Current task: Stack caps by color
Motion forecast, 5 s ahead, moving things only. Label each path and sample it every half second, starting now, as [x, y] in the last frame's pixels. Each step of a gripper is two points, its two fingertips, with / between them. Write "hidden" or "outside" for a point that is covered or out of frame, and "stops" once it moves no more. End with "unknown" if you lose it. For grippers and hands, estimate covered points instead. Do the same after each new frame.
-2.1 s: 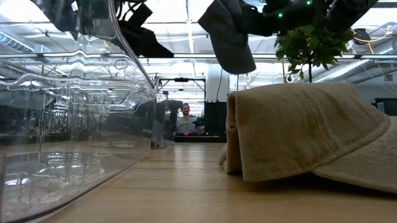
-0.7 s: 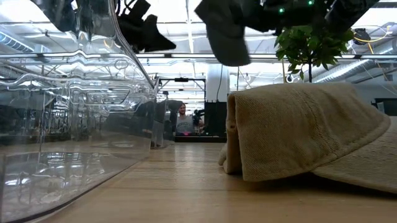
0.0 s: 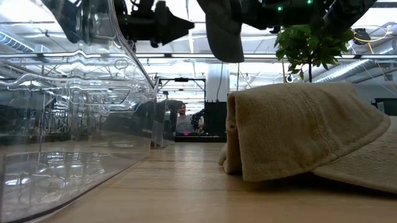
dark gray baseball cap: [221, 22] [216, 28] [215, 28] [186, 29] [178, 20] [163, 31] [151, 53] [145, 72] [145, 84] [145, 95] [143, 101]
robot's left gripper: [190, 27]/[195, 20] [209, 24]/[214, 17] [211, 25]/[212, 23] [180, 31]/[180, 31] outside [142, 19]/[142, 18] [121, 43]/[121, 42] [120, 61]/[119, 61] [124, 79]/[123, 79] [136, 79]/[131, 68] [138, 77]/[137, 67]
robot's right gripper: [234, 18]/[234, 18] [228, 24]/[229, 24] [225, 21]/[225, 21] [226, 38]/[230, 39] [227, 41]/[231, 42] [226, 45]/[231, 46] stops

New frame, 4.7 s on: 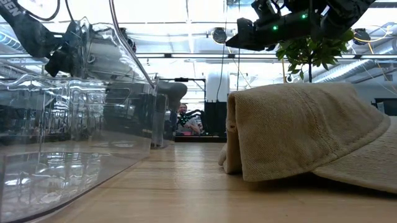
dark gray baseball cap: [143, 100] [143, 101] [143, 101] [142, 102] [142, 104] [143, 108] [145, 111] [143, 115] [147, 115] stops
robot's left gripper: [137, 79]/[131, 66] [135, 71]/[137, 62] [144, 40]/[140, 37] [136, 79]/[136, 79] [131, 113]/[131, 113] [137, 101]/[137, 101] [162, 78]/[162, 78] [159, 118]/[159, 118] [161, 115]/[161, 114] [162, 80]/[162, 80] [144, 35]/[144, 35]
robot's right gripper: [227, 45]/[231, 46] [227, 46]/[231, 47] [227, 46]/[231, 47] [227, 47]/[232, 48] [227, 48]/[232, 49] [228, 51]/[232, 52] stops

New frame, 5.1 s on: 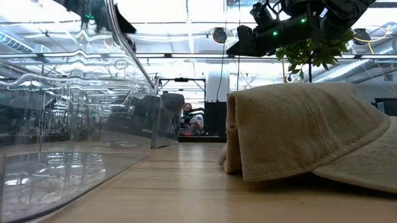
robot's left gripper: [136, 29]/[137, 29] [121, 9]/[121, 9] [103, 12]/[103, 12] stops
robot's right gripper: [228, 53]/[232, 54] [227, 53]/[231, 54] [228, 30]/[230, 32] outside/[253, 6] [267, 32]/[268, 34] [280, 95]/[290, 95] [277, 118]/[287, 118] [284, 114]/[293, 113] [289, 128]/[298, 125] [288, 132]/[297, 130] [291, 131]/[294, 130]

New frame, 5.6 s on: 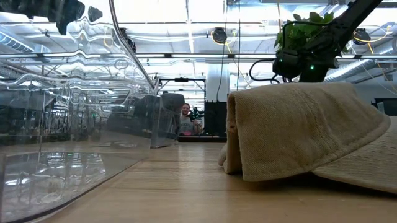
tan baseball cap: hidden hidden hidden hidden hidden hidden hidden hidden [254, 126] [242, 109] [236, 87]
robot's right gripper: [291, 130]/[292, 130] [290, 129]/[290, 129] [289, 129]/[289, 129] [287, 128]/[288, 128] [284, 127]/[285, 127] [278, 124]/[278, 124] [275, 122]/[275, 122] [266, 120]/[267, 120] [258, 114]/[258, 114] [243, 99]/[243, 99] [236, 73]/[236, 73]

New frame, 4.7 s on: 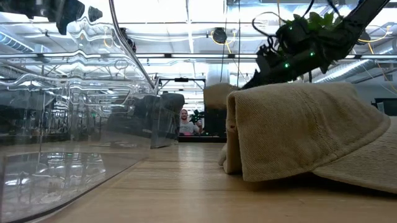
tan baseball cap: [237, 102] [235, 77] [233, 51] [242, 28] [279, 5] [287, 1] [287, 0] [279, 0] [272, 0] [254, 0] [247, 0]
robot's left gripper: [103, 12]/[103, 11] [103, 12]/[103, 11] [103, 12]/[103, 11] [103, 12]/[103, 11] [103, 12]/[103, 11] [103, 12]/[103, 11] [103, 12]/[103, 11] [103, 12]/[103, 11] [103, 9]/[103, 9] outside outside
robot's right gripper: [240, 92]/[240, 92] [235, 60]/[235, 60] [237, 42]/[237, 42] [245, 20]/[245, 21] outside outside outside outside outside outside outside

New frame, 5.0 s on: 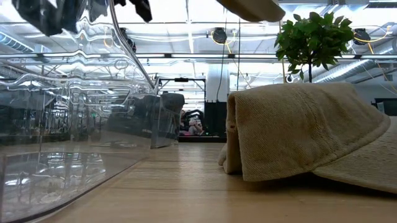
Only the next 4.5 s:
tan baseball cap: [247, 0] [245, 0] [243, 0] [241, 0] [238, 0] [235, 2] [222, 11] [133, 25] [67, 21] [73, 42]
robot's right gripper: outside outside outside outside outside outside outside outside/[239, 4] [240, 7]/[239, 15] [238, 19]/[239, 26]

